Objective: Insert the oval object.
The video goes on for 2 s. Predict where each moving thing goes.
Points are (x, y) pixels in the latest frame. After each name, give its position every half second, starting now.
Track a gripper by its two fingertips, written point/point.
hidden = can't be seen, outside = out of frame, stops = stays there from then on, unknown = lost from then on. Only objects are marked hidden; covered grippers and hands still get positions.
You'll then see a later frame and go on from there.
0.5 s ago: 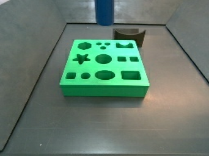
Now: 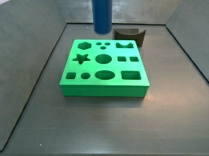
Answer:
blue oval peg: (102, 6) (99, 26) (100, 46) (104, 58) (105, 60)
robot gripper: outside (109, 16)/(88, 11) (108, 42)/(94, 34) (110, 57)/(101, 48) (110, 60)/(104, 49)

